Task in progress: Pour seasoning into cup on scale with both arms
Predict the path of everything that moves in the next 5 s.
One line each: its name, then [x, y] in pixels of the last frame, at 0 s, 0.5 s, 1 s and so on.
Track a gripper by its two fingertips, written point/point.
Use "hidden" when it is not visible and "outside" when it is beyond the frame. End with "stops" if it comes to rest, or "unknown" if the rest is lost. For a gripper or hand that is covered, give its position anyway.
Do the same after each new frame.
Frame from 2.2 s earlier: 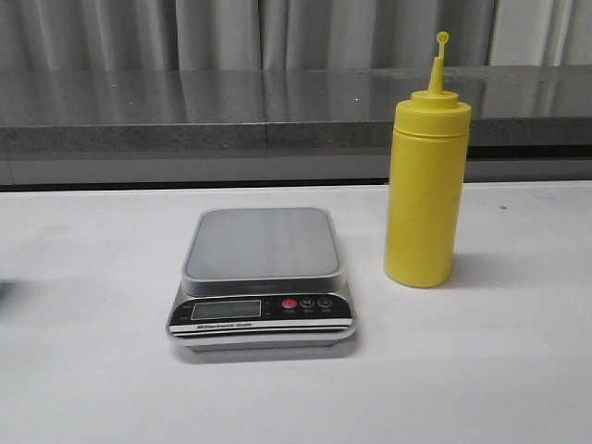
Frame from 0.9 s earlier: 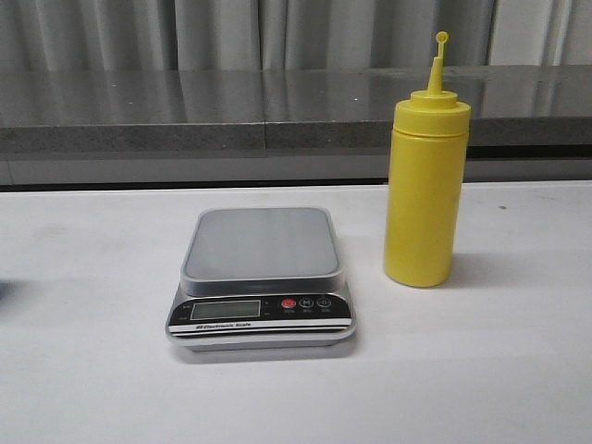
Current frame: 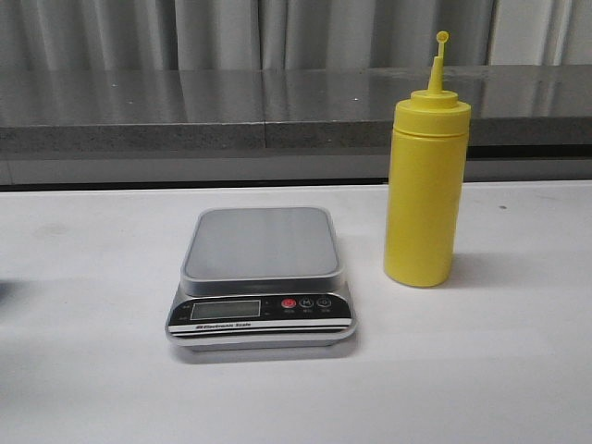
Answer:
light blue cup: hidden hidden hidden hidden [48, 135] [214, 149] [238, 179] [252, 198] stops
robot's left gripper: outside outside outside outside outside [177, 113]/[180, 113] [226, 162]/[229, 162] [223, 162]/[232, 161] [201, 160]/[251, 158] [69, 8]/outside outside

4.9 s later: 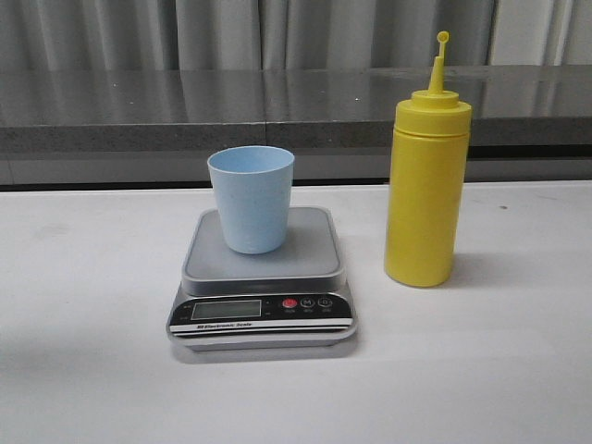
robot's right gripper: outside outside outside outside outside outside [565, 15]/[566, 14] [520, 116]/[587, 87] [462, 178]/[522, 162] [430, 179]/[485, 164] [408, 182]/[459, 170]

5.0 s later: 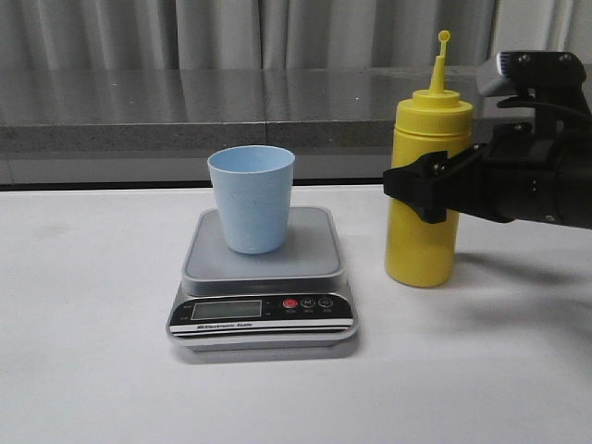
yellow squeeze bottle: [426, 182] [429, 175] [427, 135] [378, 110] [380, 105] [382, 95] [353, 100] [362, 85] [368, 82] [376, 80] [399, 61]
robot's right gripper: [408, 182]/[459, 170] [410, 173]/[452, 163] [406, 146]/[442, 117] [363, 131]/[384, 87] [369, 130]/[373, 77] [374, 122]/[363, 67] [354, 127]/[330, 76] [363, 110]/[332, 62] [362, 109]/[333, 60] [357, 113]/[342, 58] [378, 68]/[400, 21]

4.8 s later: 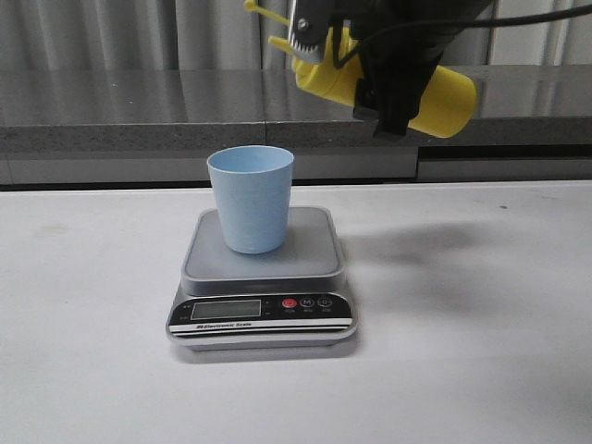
yellow squeeze bottle: [380, 79] [426, 34] [438, 93] [434, 131] [431, 169] [426, 176] stops
robot's right gripper: [367, 102]/[371, 48] [395, 32]/[433, 1] [415, 89]/[461, 69] [423, 120]/[470, 102] [410, 171]/[455, 153] [403, 179]/[446, 161] [397, 189]/[451, 168] [412, 196]/[469, 175] [458, 171]/[525, 154] [560, 88]/outside outside

